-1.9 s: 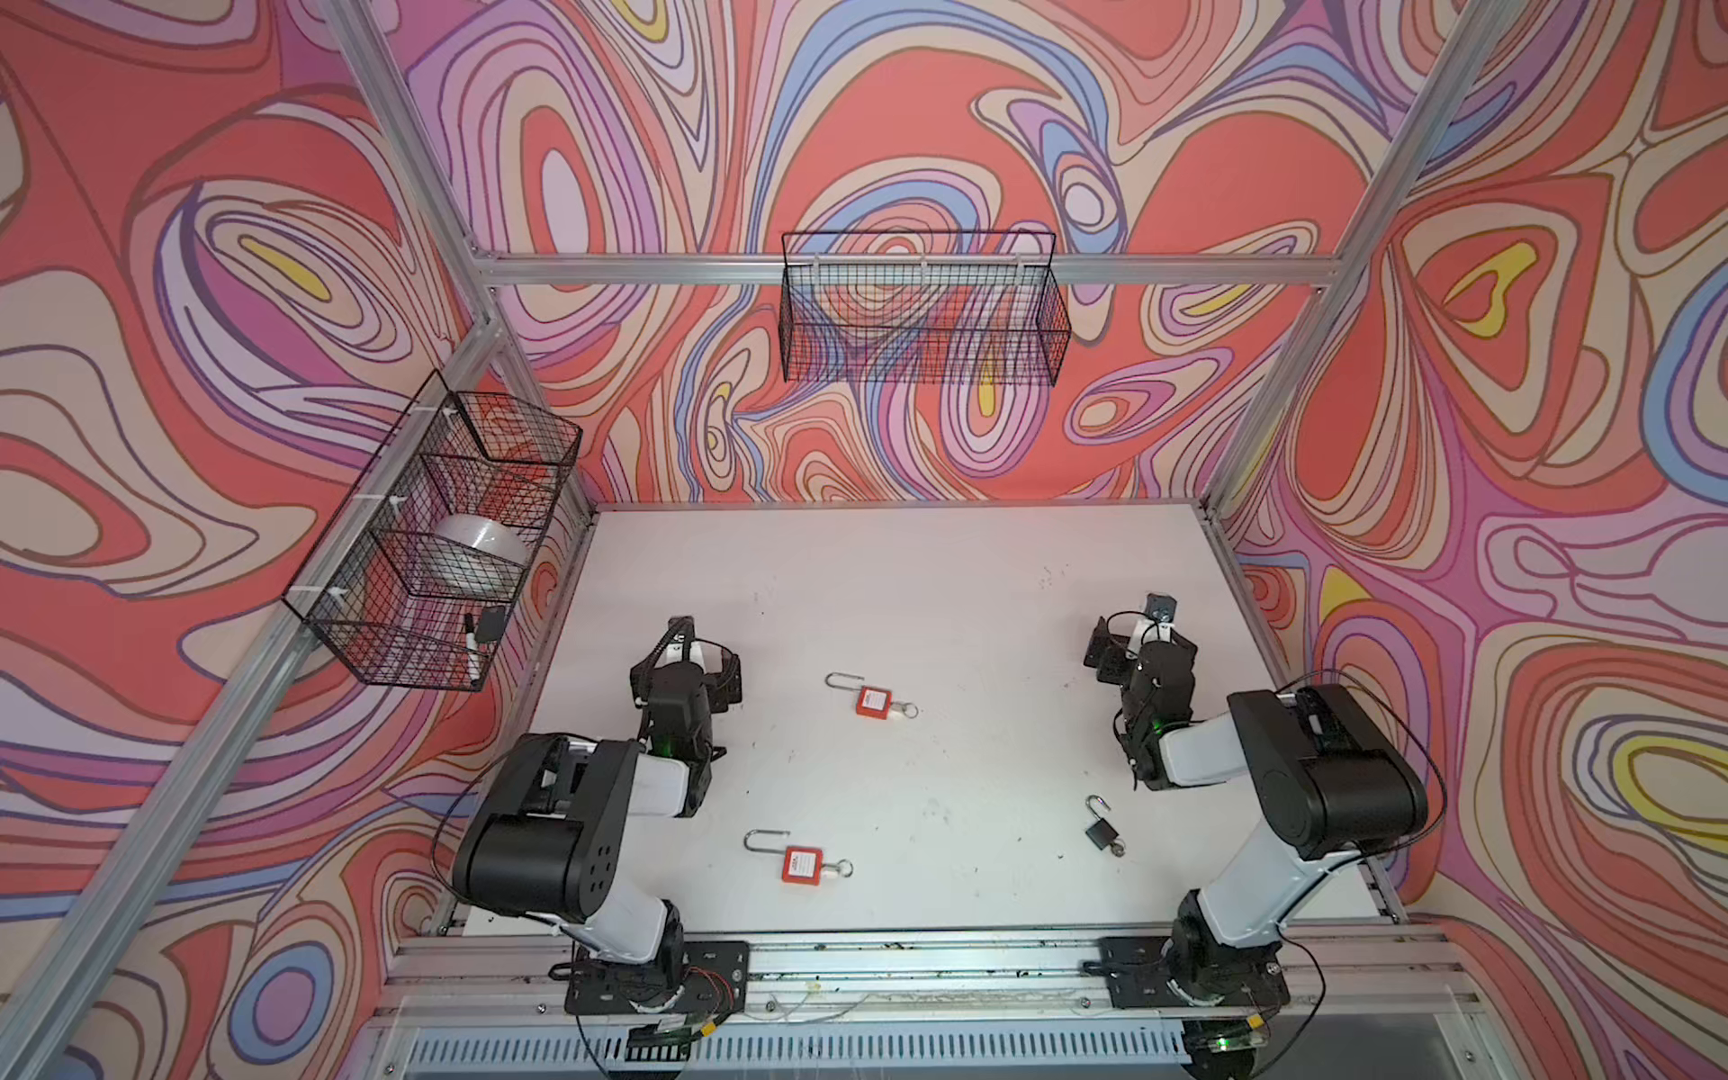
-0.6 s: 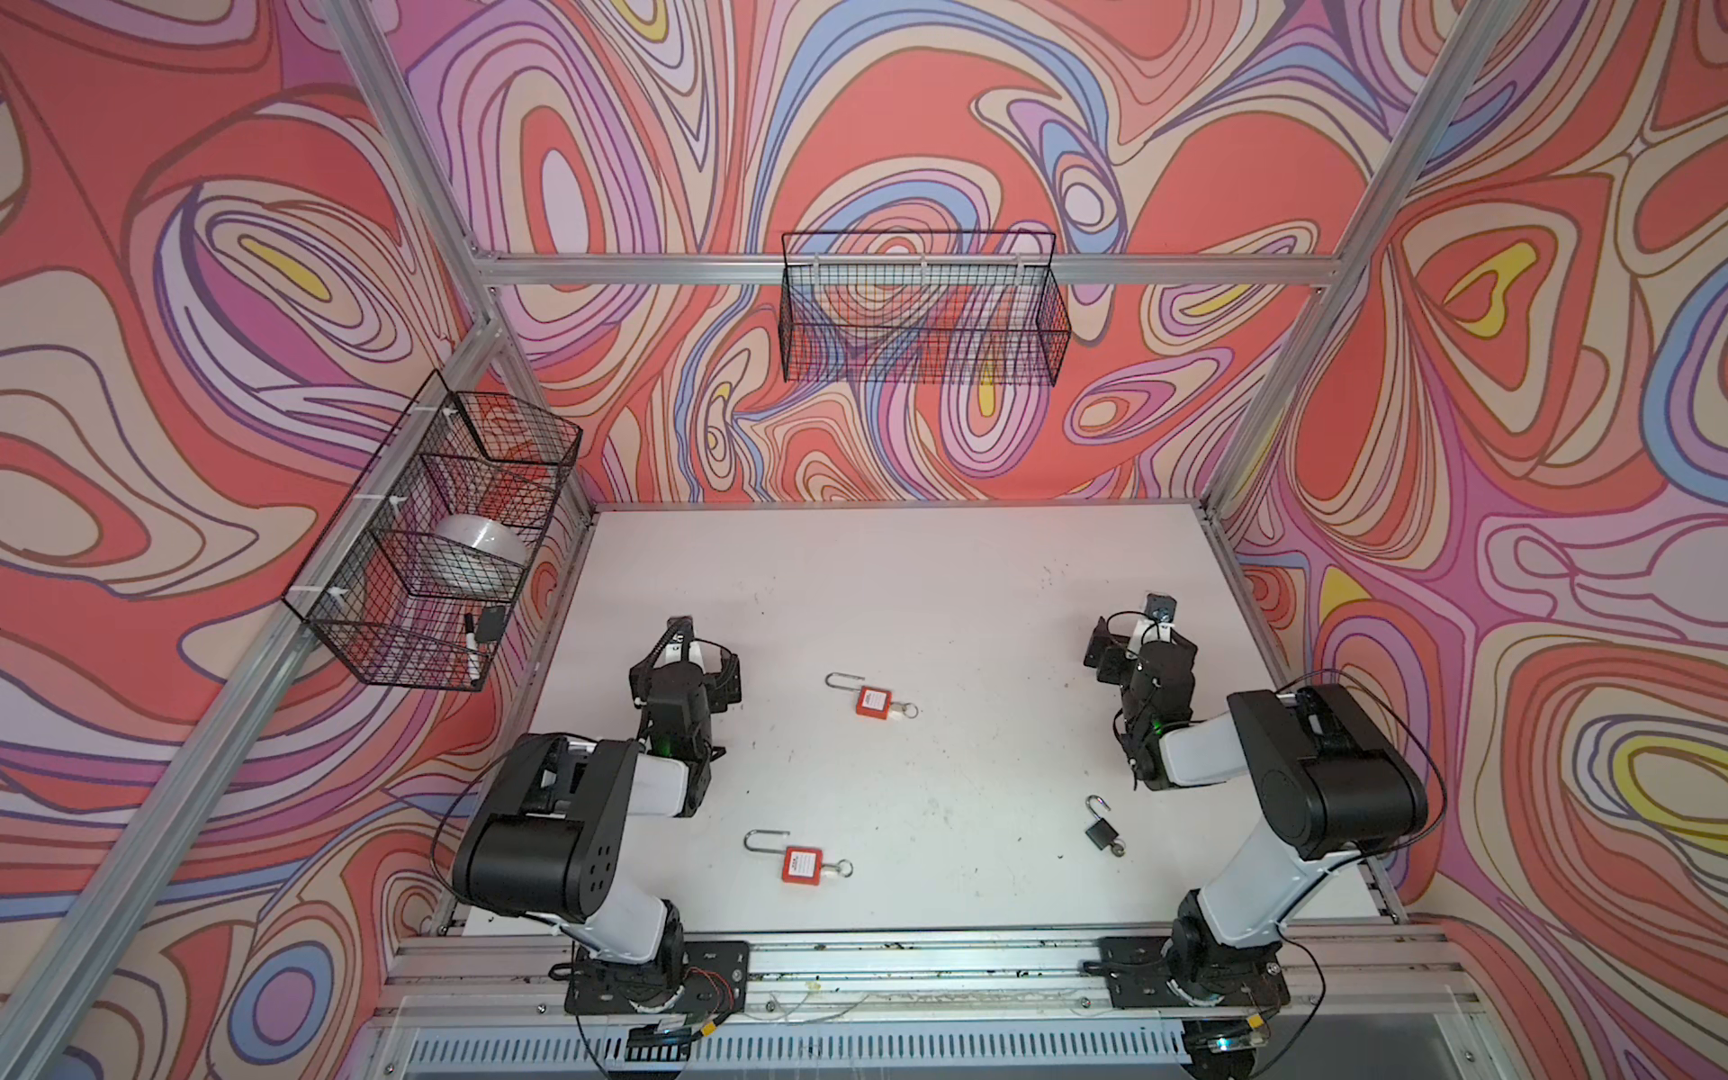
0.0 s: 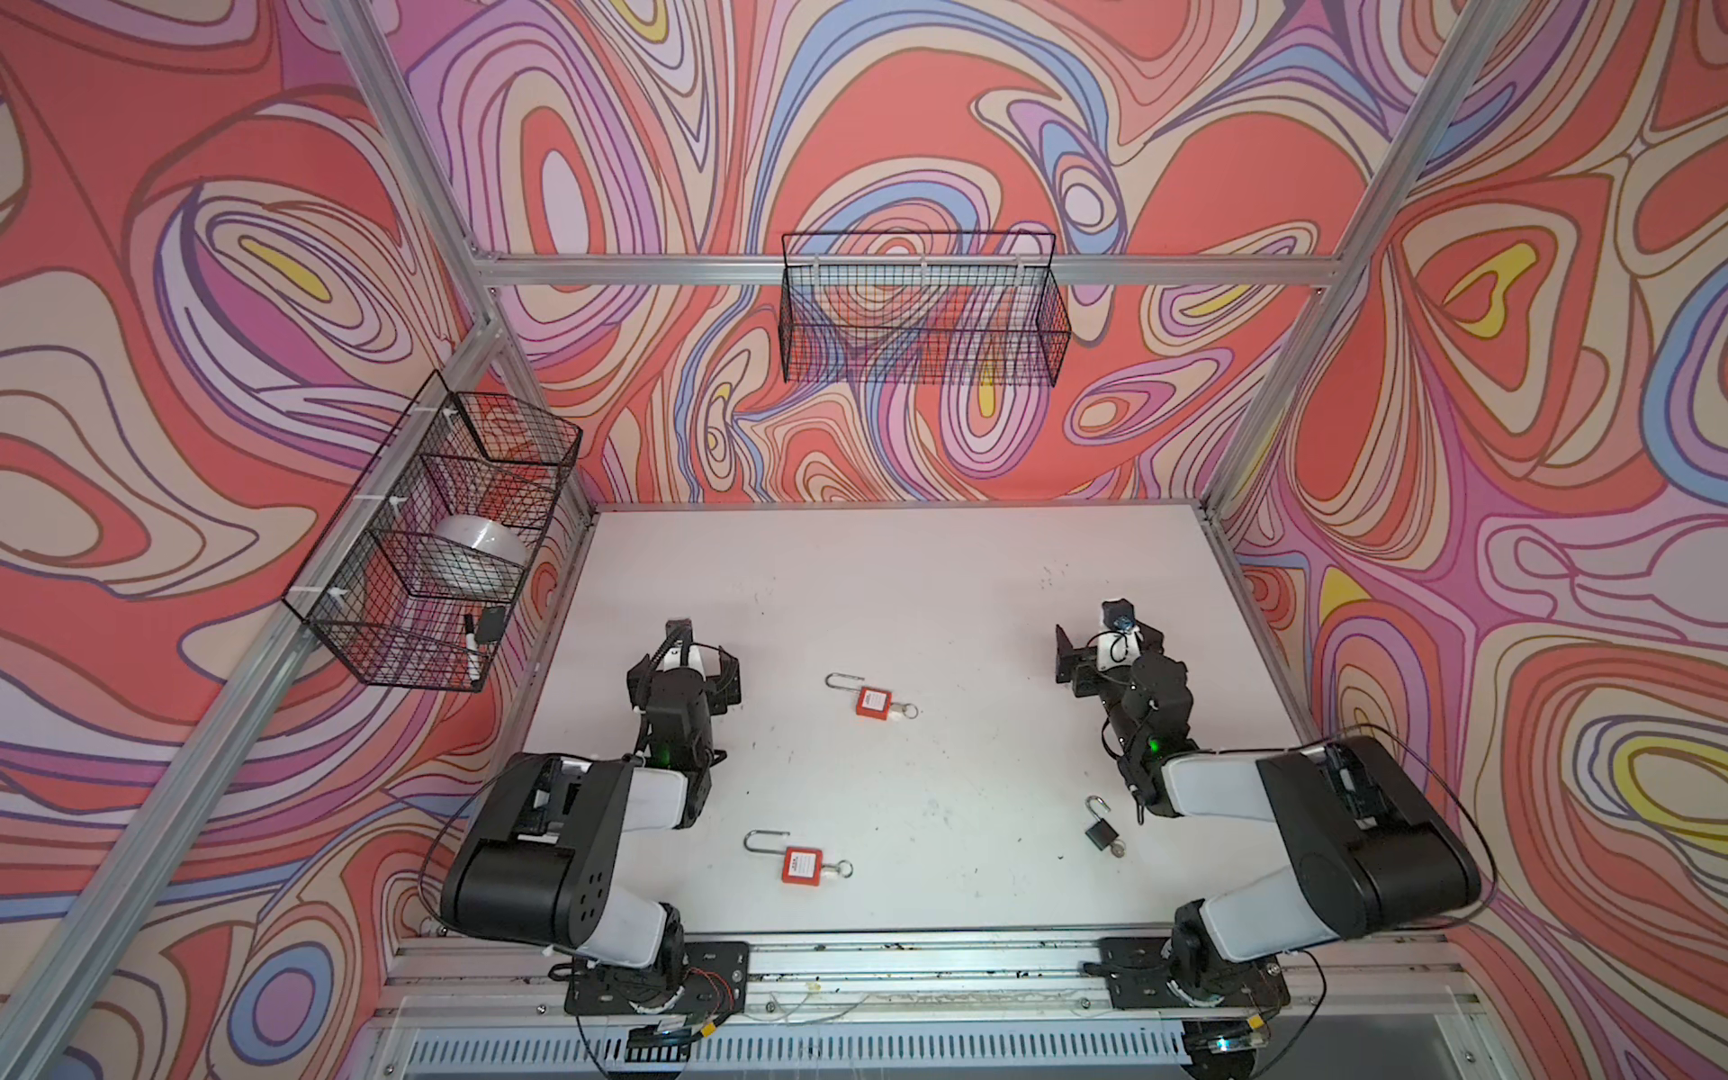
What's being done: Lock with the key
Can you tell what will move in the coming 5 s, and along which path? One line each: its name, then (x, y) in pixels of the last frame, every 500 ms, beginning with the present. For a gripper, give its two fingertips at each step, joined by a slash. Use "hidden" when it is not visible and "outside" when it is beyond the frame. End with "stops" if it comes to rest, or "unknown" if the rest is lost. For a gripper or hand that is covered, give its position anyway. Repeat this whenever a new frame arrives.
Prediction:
red padlock: (794, 861) (794, 861) (794, 861) (794, 861) (790, 857) (784, 851) (797, 834) (867, 710) (879, 665) (871, 653) (868, 636)
robot's left gripper: (652, 656)/(719, 649) (653, 623)/(725, 616) (662, 636)/(734, 627) (668, 646)/(738, 634) (670, 649)/(740, 635) (668, 648)/(738, 634) (671, 639)/(740, 623) (728, 625)/(781, 611) (813, 643)/(843, 631) (875, 660)/(892, 652) (880, 654)/(886, 651)
robot's right gripper: (1056, 628)/(1120, 618) (885, 741)/(910, 674) (822, 876)/(814, 800) (819, 887)/(808, 824) (812, 886)/(801, 832) (801, 874)/(794, 834) (802, 855)/(799, 827) (880, 722)/(890, 700) (878, 686)/(891, 668) (871, 673)/(884, 655) (870, 669)/(884, 649)

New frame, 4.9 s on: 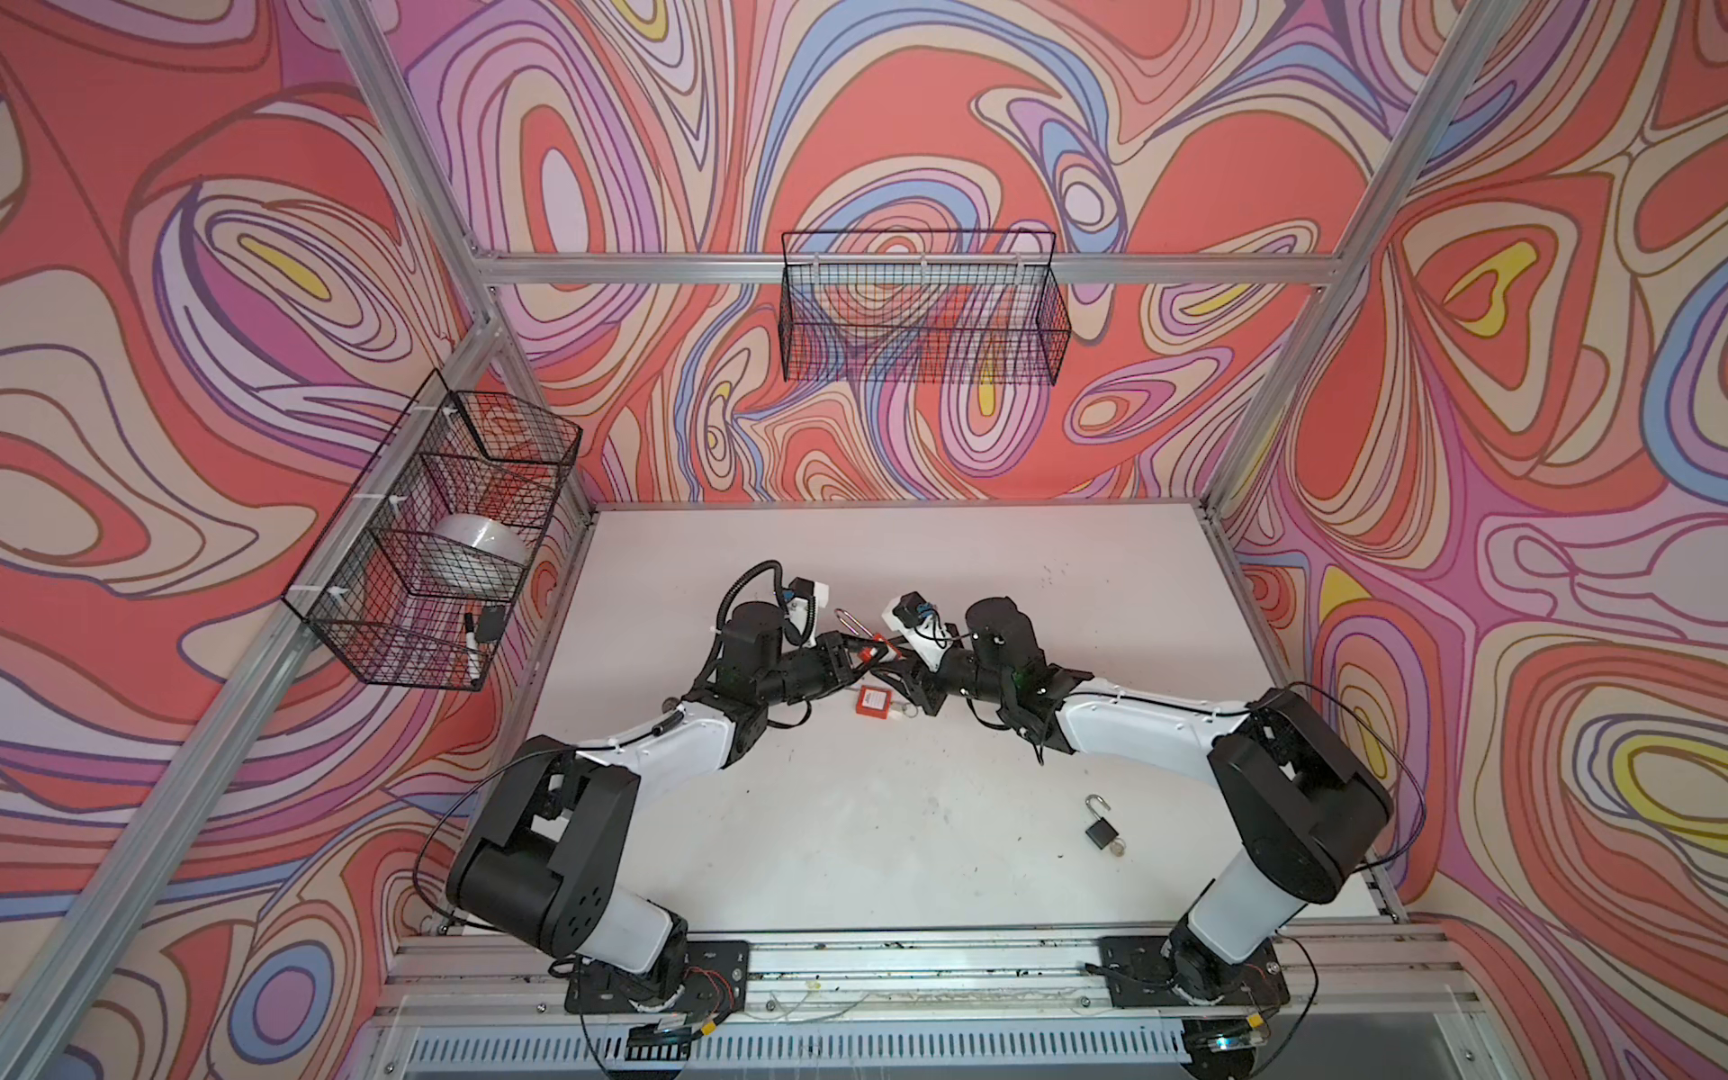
red padlock: (867, 648) (872, 604) (869, 563) (858, 540) (856, 540) (858, 536) (867, 533) (867, 540) stops
robot's left gripper: (880, 654)/(885, 651) (883, 627)/(889, 624) (873, 555)/(876, 552) (866, 539)/(867, 537) (865, 538)/(867, 536) (856, 542)/(862, 538) (801, 548)/(812, 540) (800, 533)/(809, 525) (810, 533)/(814, 529) stops
robot's right gripper: (871, 669)/(883, 649) (889, 649)/(922, 607) (934, 547)/(948, 539) (895, 539)/(894, 548) (870, 544)/(869, 548) (870, 543)/(869, 545) (883, 536)/(882, 537) (886, 545)/(884, 546) stops

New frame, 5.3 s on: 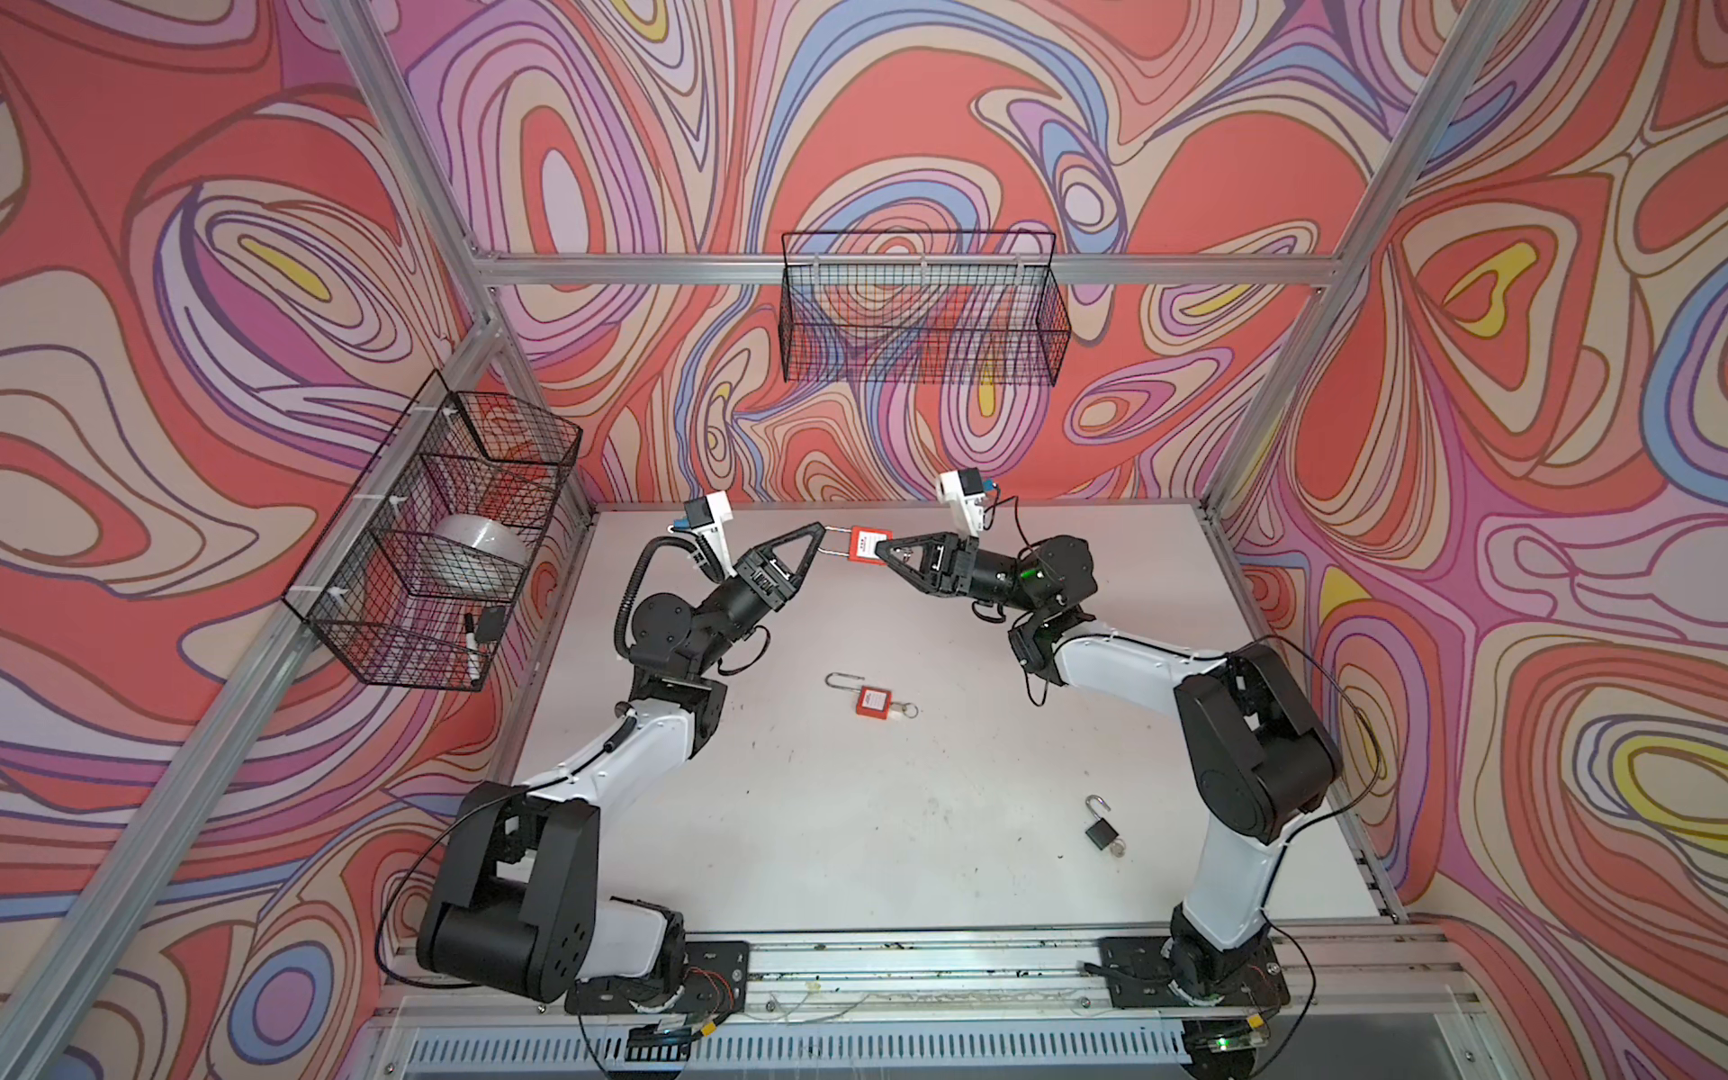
small silver key: hidden hidden hidden (894, 553) (894, 553) (896, 554) (899, 556) (899, 556) (899, 556) (919, 556) (946, 607)
robot's left gripper: (824, 530)/(824, 530) (849, 541)/(855, 539) (866, 546)/(872, 543) (867, 544)/(869, 543) (867, 544)/(869, 543) (866, 544)/(868, 543) (866, 546)/(869, 544) (866, 545)/(869, 544) (866, 544)/(868, 543) (856, 544)/(859, 543) (850, 569)/(854, 566)
robot's right gripper: (876, 548)/(874, 549) (875, 548)/(874, 550) (873, 549)/(872, 551) (879, 551)/(876, 553) (898, 546)/(898, 552) (892, 560)/(898, 566) (904, 563)/(914, 561) (902, 550)/(904, 549) (901, 546)/(901, 546) (931, 552)/(931, 552) (958, 597)/(958, 597)

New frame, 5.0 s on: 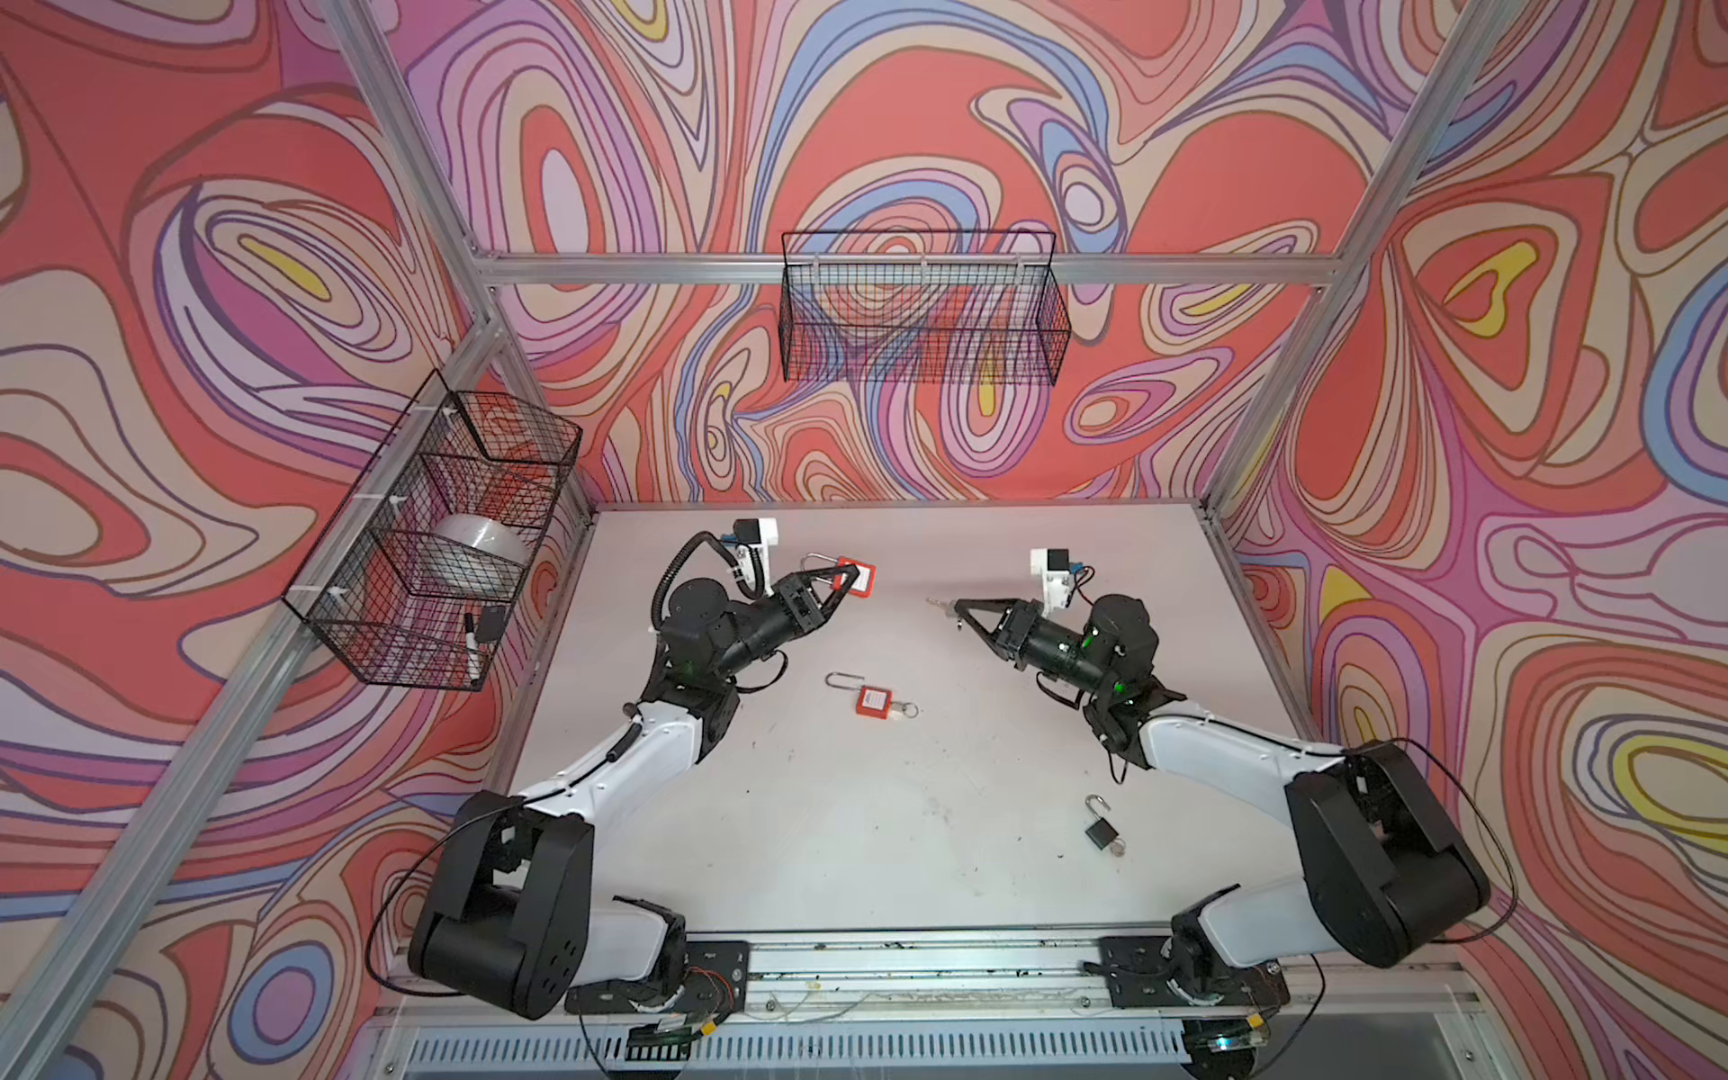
red padlock: (848, 575) (851, 675) (856, 740) (853, 761) stops
small silver key: (948, 610) (945, 675) (948, 675) (950, 675) (954, 672) (956, 673) (954, 678) (940, 705) (913, 753) (902, 756) (899, 759)
robot's left gripper: (851, 574)/(855, 572) (851, 677)/(859, 672) (857, 738)/(865, 733) (855, 760)/(863, 755) (843, 757)/(870, 743) (833, 747)/(866, 733) (846, 747)/(872, 735) (837, 735)/(869, 722) (820, 705)/(854, 694) (811, 713)/(846, 701) (809, 715)/(844, 703)
robot's right gripper: (957, 605)/(957, 605) (957, 670)/(957, 670) (961, 670)/(961, 670) (962, 673)/(962, 673) (965, 670)/(965, 670) (967, 670)/(967, 670) (969, 673)/(969, 673) (943, 715)/(943, 715) (921, 750)/(921, 750) (910, 750)/(913, 755) (909, 738)/(922, 769)

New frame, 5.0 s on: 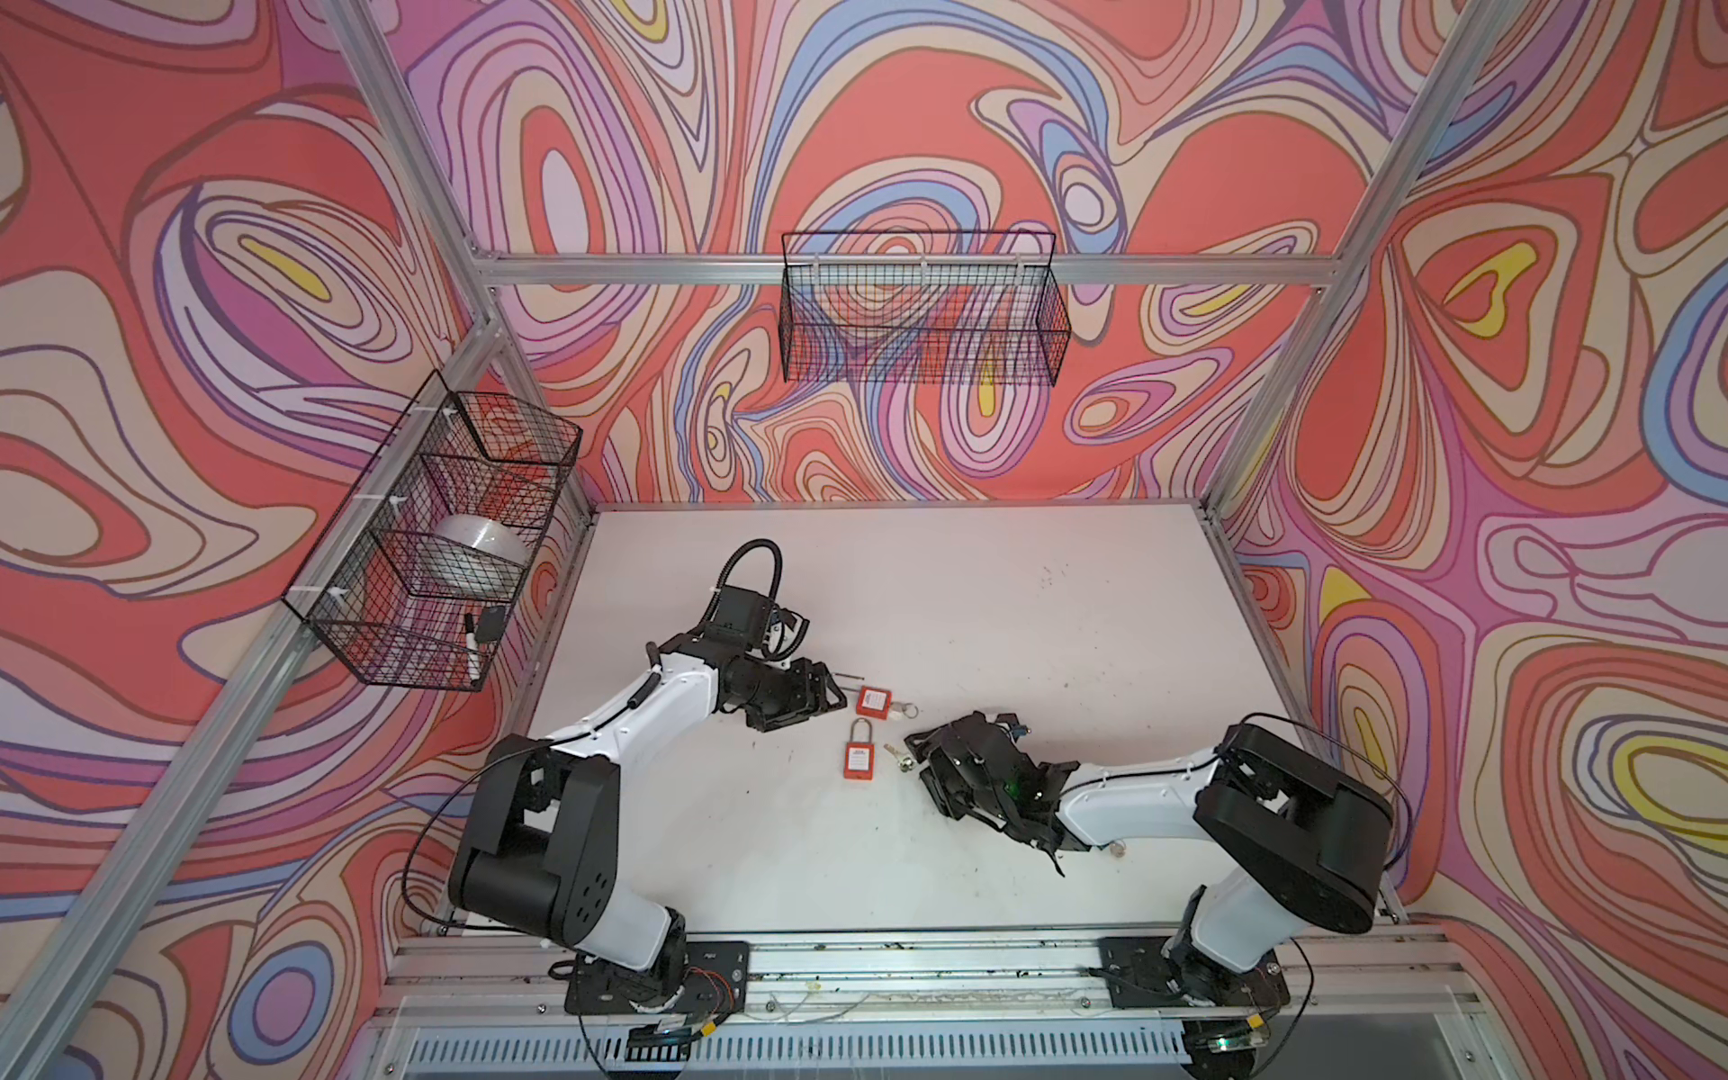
red padlock: (867, 697) (867, 697) (867, 697) (867, 697) (867, 697) (867, 697) (867, 697) (867, 697) (867, 691) (866, 685) (861, 662)
robot's right gripper: (909, 738)/(922, 769) (904, 723)/(917, 754) (895, 728)/(908, 759) (881, 729)/(894, 761) (895, 677)/(915, 704) (878, 677)/(909, 662) (872, 725)/(890, 696) (870, 720)/(883, 693) (875, 714)/(884, 693) (875, 706)/(884, 687) (870, 679)/(880, 660)

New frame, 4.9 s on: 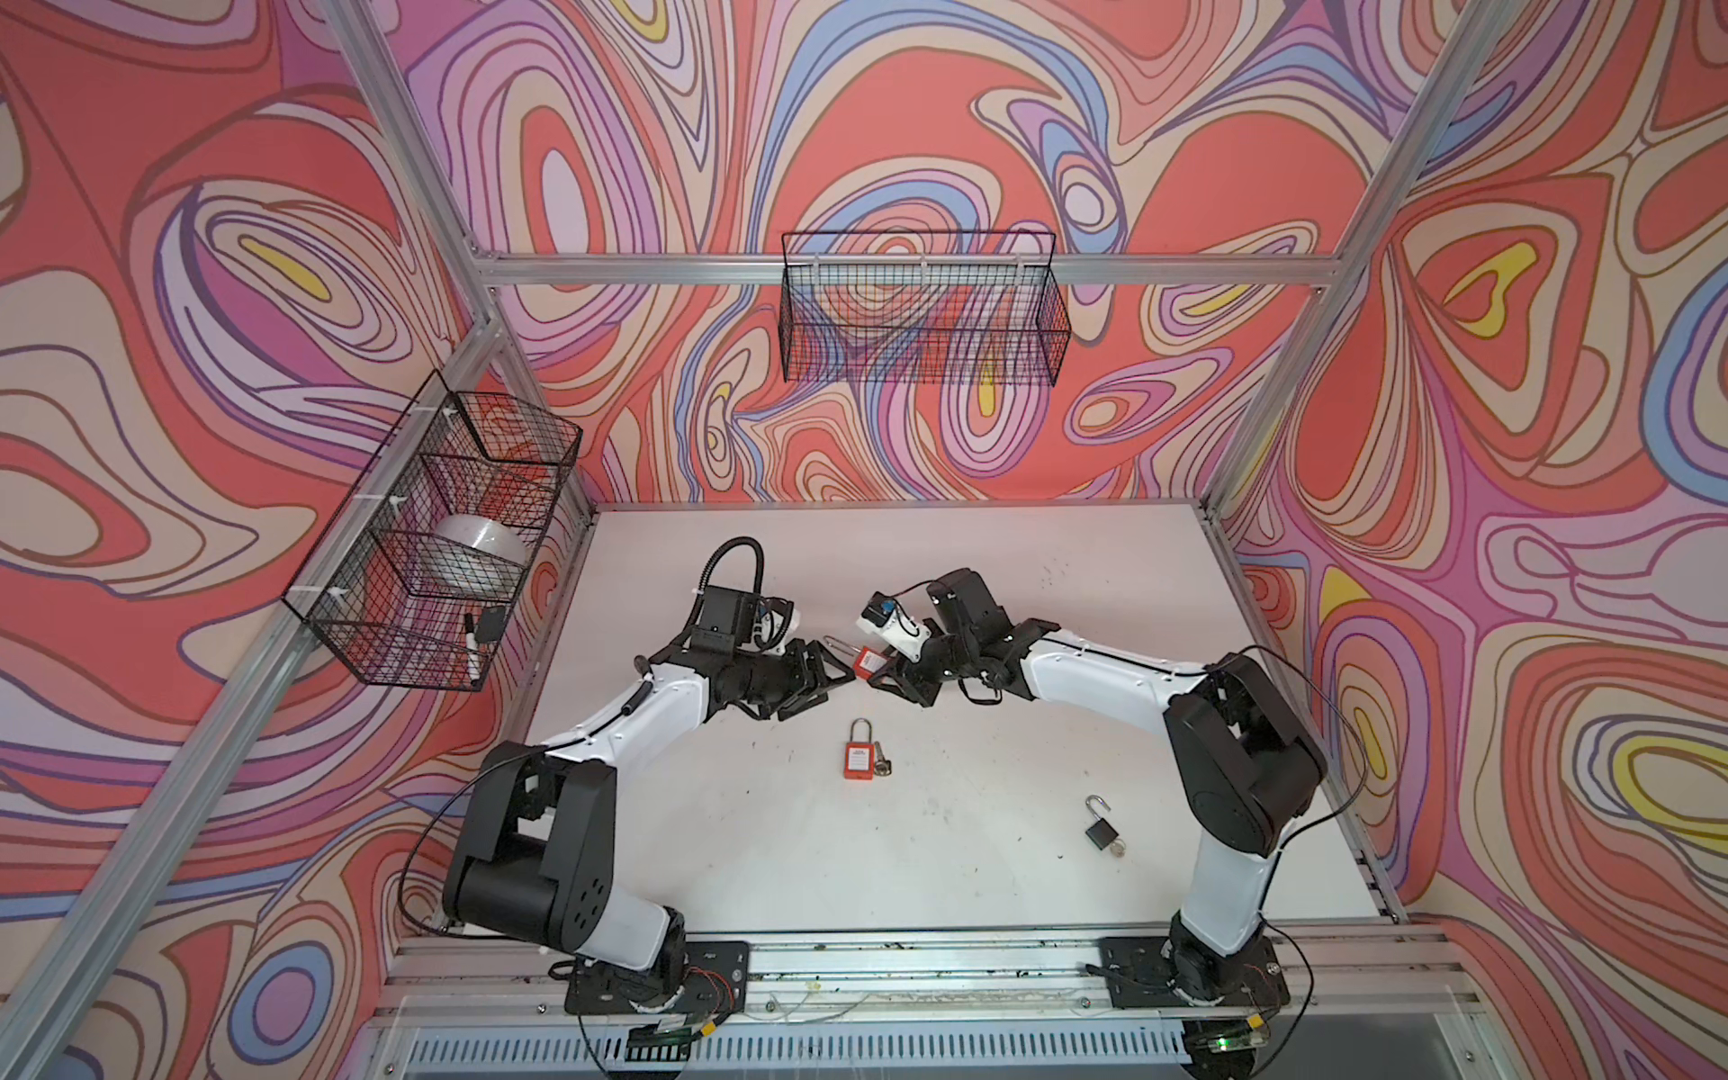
red padlock: (861, 661) (861, 664) (864, 662) (861, 661) (859, 645) (848, 587) (850, 581) (854, 578) stops
robot's left gripper: (828, 695)/(853, 676) (854, 678)/(868, 665) (864, 664)/(870, 658) (866, 662)/(872, 655) (860, 638)/(866, 633) (851, 579)/(854, 575) (856, 573)/(858, 569) (858, 574)/(860, 571) (843, 577)/(850, 568) (813, 576)/(822, 564) (817, 570)/(819, 568)
robot's right gripper: (871, 681)/(881, 662) (867, 680)/(877, 662) (869, 676)/(879, 659) (865, 681)/(874, 663) (886, 647)/(907, 622) (910, 585)/(911, 587) (876, 586)/(871, 587) (863, 583)/(862, 584) (868, 580)/(867, 581) stops

